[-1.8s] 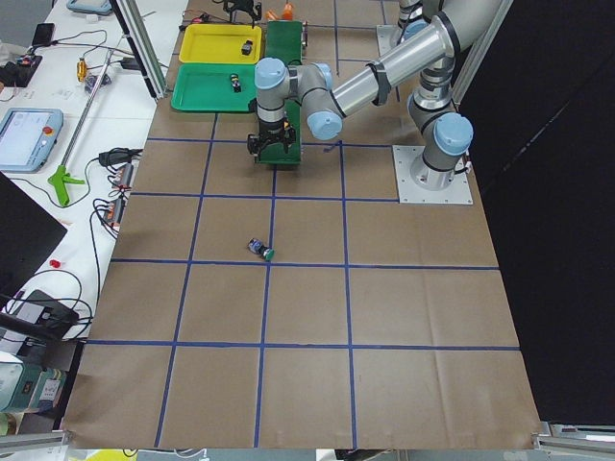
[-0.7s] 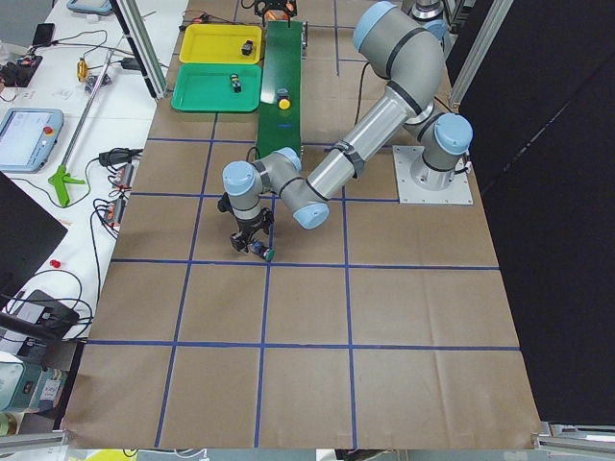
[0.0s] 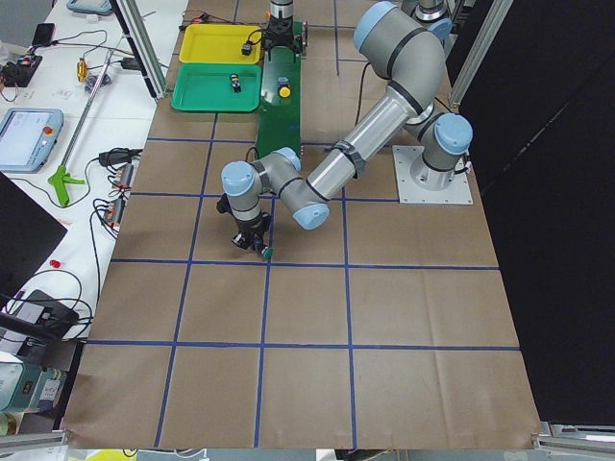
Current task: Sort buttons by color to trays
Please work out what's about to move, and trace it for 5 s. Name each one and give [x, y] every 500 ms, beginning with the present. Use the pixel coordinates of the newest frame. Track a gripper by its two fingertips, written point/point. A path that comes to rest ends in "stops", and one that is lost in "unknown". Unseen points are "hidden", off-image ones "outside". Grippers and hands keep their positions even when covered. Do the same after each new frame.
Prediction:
green push button: [260, 250] [257, 197] [260, 167] [267, 149] [274, 132] [277, 119] [277, 109] [278, 99] [279, 89] [280, 80] [281, 72]
yellow push button: [283, 87] hidden hidden hidden [258, 17] [249, 25] [237, 37] [228, 45] stops
robot's left gripper: [253, 247]/[261, 241] [253, 201]/[261, 197] [253, 141]/[263, 140] [268, 127]/[277, 127] [269, 128]/[284, 128] [268, 116]/[289, 114] [286, 94]/[306, 85] [293, 80]/[305, 65] [299, 70]/[300, 53] stops
robot's right gripper: [294, 65]/[271, 63] [295, 79]/[273, 78] [295, 75]/[276, 74] [287, 61]/[277, 60] [272, 33]/[263, 32] [240, 28]/[231, 27] [233, 41]/[223, 40] [243, 20]/[222, 18] [269, 19]/[247, 20] [280, 45]/[258, 45] [286, 72]/[264, 71]

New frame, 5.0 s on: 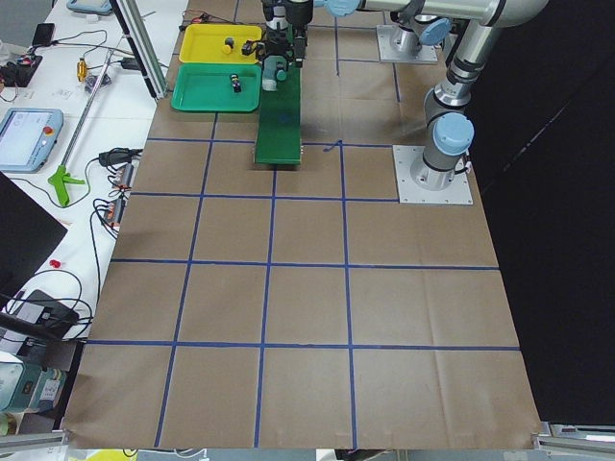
green push button: [281, 72] [278, 61] [275, 51] [251, 47] [227, 43] [217, 54] [214, 72] [211, 85] stops
robot's left gripper: [299, 68]/[297, 50] [296, 64]/[295, 45] [293, 60]/[293, 41] stops
robot's right gripper: [286, 72]/[264, 71] [284, 67]/[265, 65] [277, 55]/[270, 54] [262, 33]/[254, 32] [228, 39]/[220, 37] [220, 70]/[213, 68] [230, 67]/[211, 63] [250, 29]/[228, 26] outside outside outside

